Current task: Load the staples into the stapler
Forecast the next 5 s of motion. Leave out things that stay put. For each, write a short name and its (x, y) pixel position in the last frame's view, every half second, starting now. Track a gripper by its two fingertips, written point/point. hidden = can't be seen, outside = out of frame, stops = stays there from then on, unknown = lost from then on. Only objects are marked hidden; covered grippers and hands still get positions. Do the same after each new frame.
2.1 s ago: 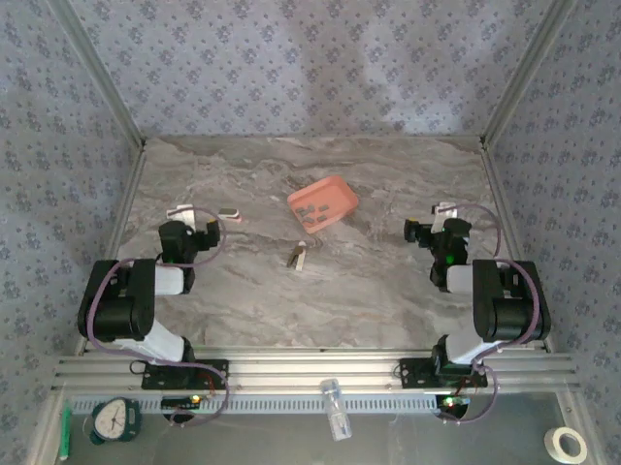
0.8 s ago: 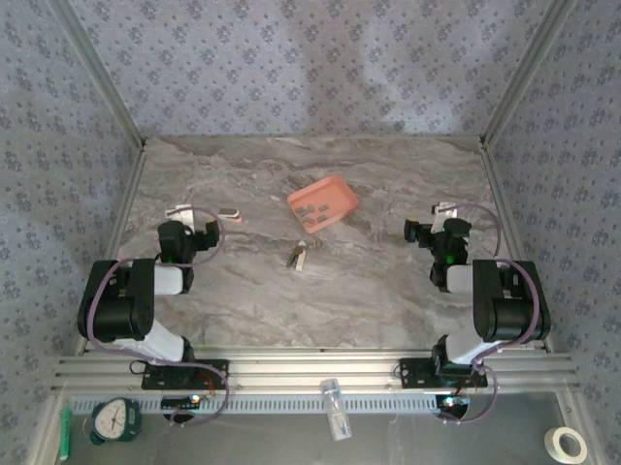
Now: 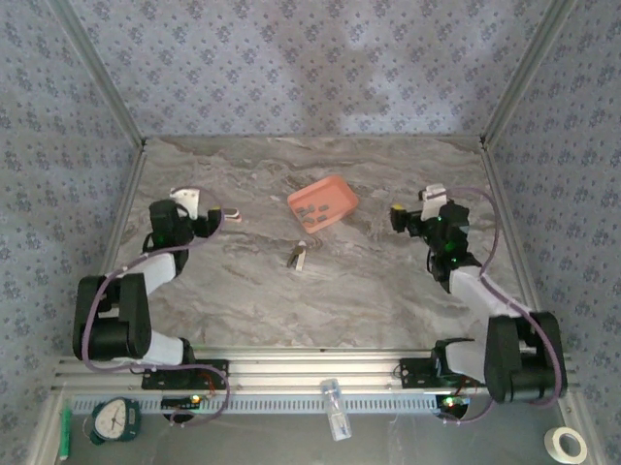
pink and white stapler: (229, 215) (229, 215) (229, 215) (229, 215) (233, 210) (252, 197) (269, 233) (271, 238) (272, 238) (269, 241) hidden
robot's left gripper: (193, 206)/(218, 209) (221, 190)/(230, 207) (231, 205)/(231, 222) (236, 205)/(234, 219) (238, 211)/(237, 217) (254, 186)/(255, 194) (272, 229)/(274, 237) (274, 230)/(275, 239) (275, 234)/(276, 243) (274, 232)/(276, 249) (272, 235)/(275, 252)
robot's right gripper: (397, 206)/(431, 201) (335, 247)/(363, 229) (304, 273)/(328, 250) (293, 265)/(317, 242) (294, 261)/(320, 240) (305, 236)/(329, 218) (297, 241)/(308, 221) (279, 249)/(283, 229) (277, 245)/(279, 236) (283, 247)/(284, 243) (290, 253)/(291, 243)

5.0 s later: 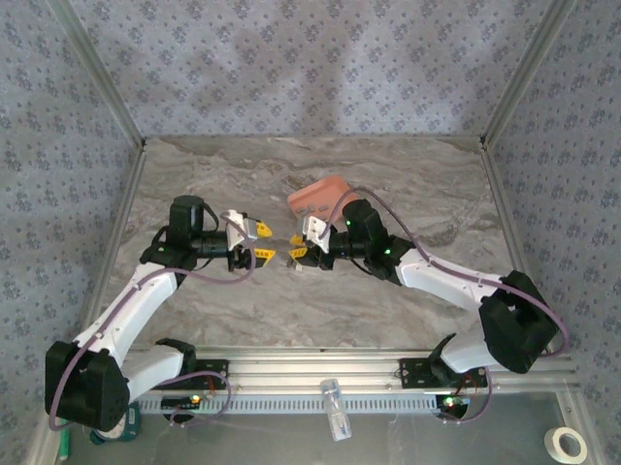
pink and white stapler: hidden (242, 259) (242, 259) (244, 257) (255, 254) (255, 254) (257, 254) (263, 251) (267, 250) stops
robot's left gripper: (272, 235)/(275, 252) (233, 232)/(254, 241) (220, 260)/(244, 249) (230, 255)/(253, 245) (248, 242)/(271, 237) (234, 260)/(258, 245) (241, 265)/(262, 249) (254, 249)/(275, 238) (254, 235)/(278, 233) (260, 232)/(266, 254) (263, 238)/(264, 260)
robot's right gripper: (290, 253)/(291, 243) (286, 255)/(293, 243) (287, 256)/(295, 246) (287, 256)/(296, 246) (289, 254)/(298, 245) (289, 254)/(298, 244) (290, 256)/(300, 246) (291, 255)/(301, 245) (291, 255)/(301, 245) (293, 256)/(303, 245) (300, 259)/(311, 247)

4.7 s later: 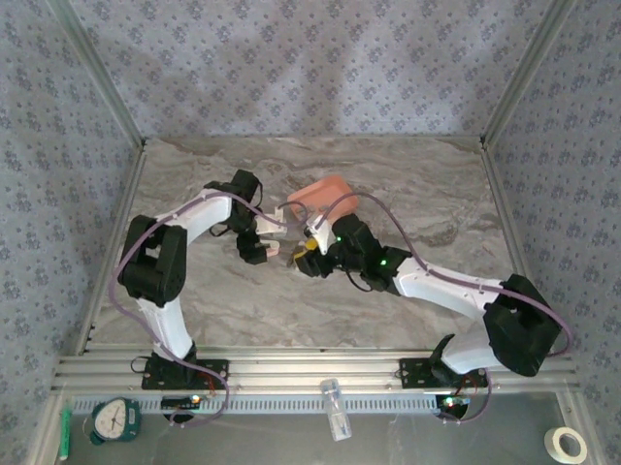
pink and white stapler: (268, 249) (269, 248) (270, 248) hidden hidden hidden hidden hidden (308, 241) (303, 240) (302, 237)
robot's left gripper: (261, 233)/(264, 259) (264, 240)/(264, 256) (260, 247)/(261, 257) (269, 245)/(270, 258) (269, 245)/(271, 258) (272, 246)/(274, 258) (275, 248)/(277, 260) (279, 240)/(282, 266) (289, 232)/(294, 256) (296, 233)/(298, 250) (297, 239)/(299, 249)
robot's right gripper: (296, 257)/(307, 246) (301, 259)/(312, 248) (310, 249)/(323, 240) (293, 250)/(308, 249) (282, 249)/(293, 250) (290, 248)/(302, 248) (280, 251)/(293, 250) (289, 249)/(292, 248) (315, 242)/(317, 236) (308, 242)/(309, 236) (307, 239)/(308, 232)

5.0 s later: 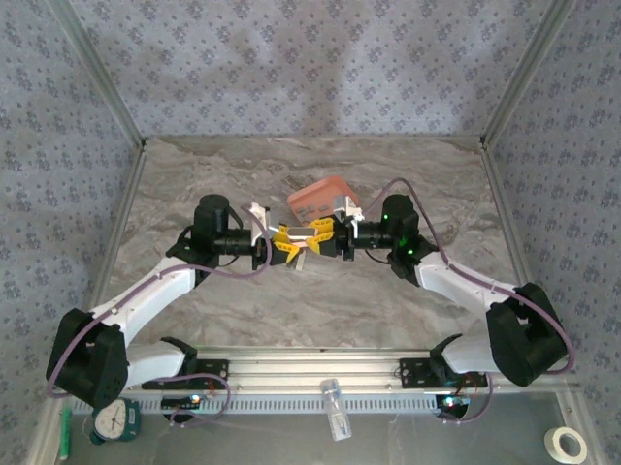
pink and white stapler: (302, 237) (300, 248) hidden hidden (301, 261) (304, 262) (302, 265) (299, 269) (300, 268) hidden (346, 252)
robot's left gripper: (297, 239)/(299, 249) (291, 249)/(292, 254) (286, 260)/(286, 265) (286, 259)/(286, 264) (293, 255)/(293, 260) (293, 254)/(293, 259) (287, 256)/(287, 261) (287, 262)/(287, 267) (288, 262)/(288, 267) (289, 260)/(288, 266) (280, 236)/(292, 263)
robot's right gripper: (307, 239)/(308, 232) (313, 250)/(319, 230) (293, 266)/(296, 247) (288, 260)/(289, 251) (304, 254)/(306, 246) (328, 256)/(330, 249) (337, 267)/(341, 260) (322, 272)/(330, 252) (298, 271)/(304, 252) (294, 268)/(296, 261) (331, 241)/(337, 237)

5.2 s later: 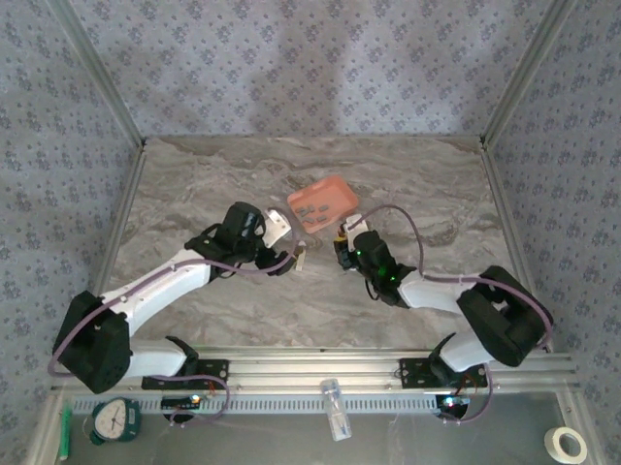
brown and cream stapler: (297, 256) (297, 256) (297, 256) (297, 256) hidden hidden hidden hidden (291, 244) (290, 244) (293, 238)
robot's left gripper: (274, 236)/(292, 257) (266, 242)/(288, 254) (263, 243)/(286, 252) (247, 250)/(271, 251) (236, 251)/(259, 248) (232, 251)/(255, 247) (231, 251)/(254, 248) (245, 243)/(264, 242) (269, 226)/(282, 227) (276, 228)/(287, 230) (285, 227)/(291, 228)
robot's right gripper: (339, 238)/(345, 236) (342, 241)/(349, 240) (340, 247)/(359, 245) (343, 239)/(363, 242) (294, 253)/(318, 256) (287, 263)/(310, 266) (294, 261)/(305, 262) (302, 263)/(311, 261) (287, 252)/(295, 246) (287, 249)/(295, 242) (291, 243)/(299, 237)

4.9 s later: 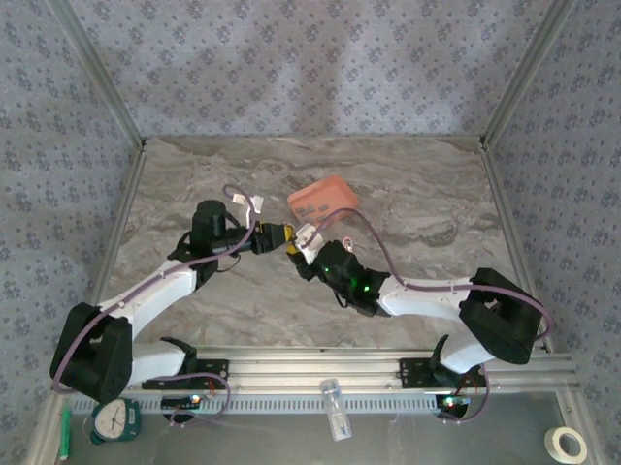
brown and cream stapler: (293, 239) (294, 233) (297, 236) (300, 246) (303, 242) (306, 237) (308, 234) (307, 236) (306, 240) (307, 247) (308, 252)
robot's left gripper: (283, 229)/(290, 230) (288, 225)/(291, 227) (293, 231)/(294, 237) (297, 239)/(297, 247) (298, 232)/(299, 246) (294, 232)/(304, 254) (298, 227)/(309, 247) (282, 222)/(294, 238) (267, 204)/(283, 221) (277, 224)/(289, 245) (298, 233)/(305, 253)
robot's right gripper: (291, 245)/(298, 238) (289, 242)/(304, 228) (317, 249)/(329, 230) (308, 256)/(312, 238) (305, 251)/(306, 245) (314, 237)/(317, 236) (310, 238)/(313, 238) (310, 239)/(313, 239) (312, 260)/(315, 261) (318, 255)/(321, 256) (312, 264)/(316, 265)

